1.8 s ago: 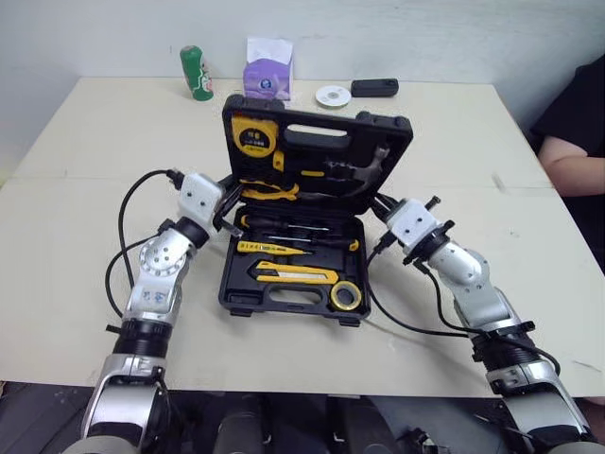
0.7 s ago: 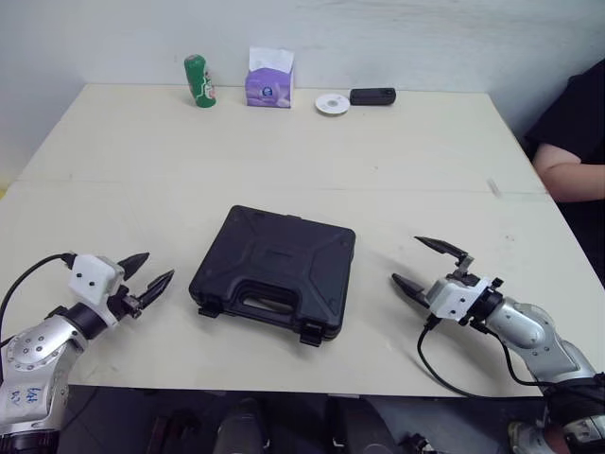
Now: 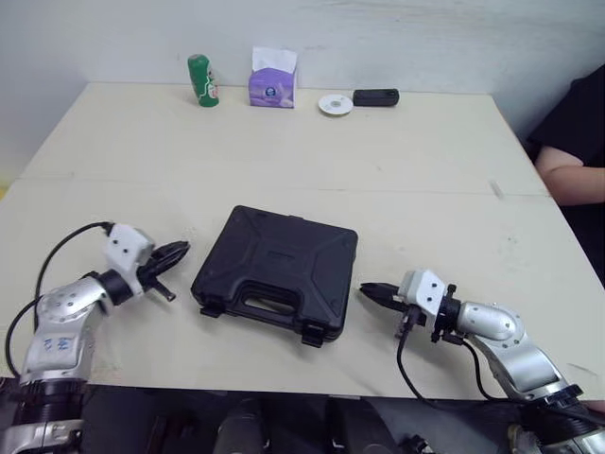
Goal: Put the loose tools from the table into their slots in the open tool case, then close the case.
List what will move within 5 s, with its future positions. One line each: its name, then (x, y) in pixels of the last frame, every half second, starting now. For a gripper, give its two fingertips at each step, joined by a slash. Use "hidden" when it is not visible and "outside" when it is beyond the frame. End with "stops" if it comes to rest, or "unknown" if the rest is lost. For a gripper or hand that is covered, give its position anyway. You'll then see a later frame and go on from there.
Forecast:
black plastic tool case: (277, 272) (282, 271) (306, 283) (314, 282) (322, 281) (327, 281) (324, 281) (322, 281) (328, 282) stops
left gripper: (186, 242)/(190, 246) (221, 252)/(224, 257) (244, 282)/(244, 288) (240, 257)/(241, 262) (236, 232)/(237, 237) (241, 228)/(243, 233) (249, 253)/(251, 258) (254, 244)/(255, 250) (308, 218)/(310, 224) (373, 234)/(375, 239) (383, 250)/(384, 254)
right gripper: (359, 288)/(361, 284) (346, 294)/(347, 289) (370, 288)/(370, 282) (393, 304)/(393, 299) (416, 321)/(417, 315) (415, 321)/(416, 316) (386, 302)/(388, 297) (390, 293)/(392, 287) (417, 290)/(419, 284) (425, 295)/(428, 289) (413, 305)/(416, 299)

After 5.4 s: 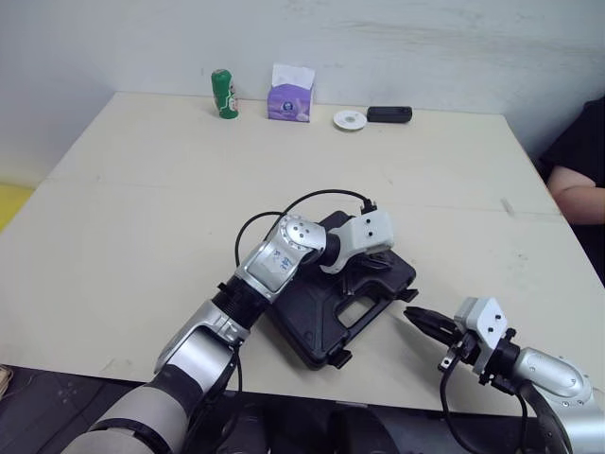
left gripper: (390, 262)/(390, 267) (392, 265)/(392, 270) (392, 268)/(391, 272) (389, 269)/(389, 274) (389, 270)/(388, 275) (388, 270)/(387, 275) (380, 272)/(379, 278) (359, 293)/(358, 299) (343, 316)/(341, 323) (339, 336)/(337, 341) (331, 339)/(329, 346)
right gripper: (404, 312)/(406, 306) (399, 305)/(402, 299) (393, 295)/(396, 290) (387, 285)/(389, 279) (402, 292)/(405, 287) (400, 295)/(402, 290) (401, 295)/(404, 289) (397, 320)/(400, 315) (387, 346)/(389, 341) (368, 364)/(370, 357) (345, 371)/(346, 365)

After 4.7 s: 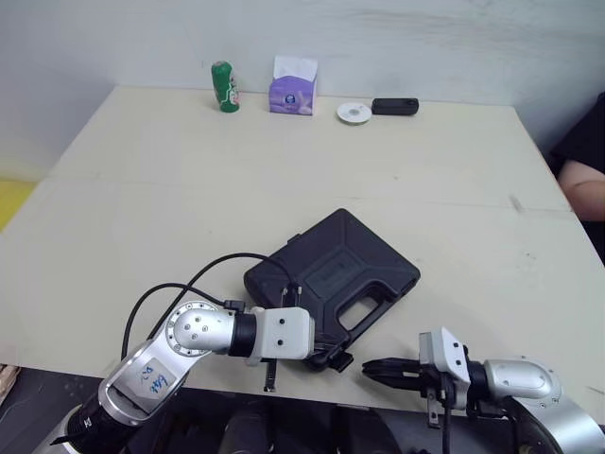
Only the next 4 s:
black plastic tool case: (331, 288) (326, 288) (325, 289) (323, 289) (319, 286) (315, 286) (316, 287) (317, 284) (319, 279)
left gripper: (337, 343)/(336, 349) (326, 337)/(324, 343) (321, 336)/(320, 342) (320, 335)/(319, 341) (319, 330)/(318, 337) (320, 330)/(319, 337) (322, 334)/(321, 340) (271, 288)/(273, 300) (98, 282)/(135, 313)
right gripper: (361, 371)/(362, 364) (334, 372)/(335, 366) (325, 372)/(326, 366) (321, 369)/(322, 362) (324, 361)/(326, 355) (335, 345)/(337, 340) (340, 354)/(340, 347) (401, 332)/(403, 324) (470, 267)/(493, 226)

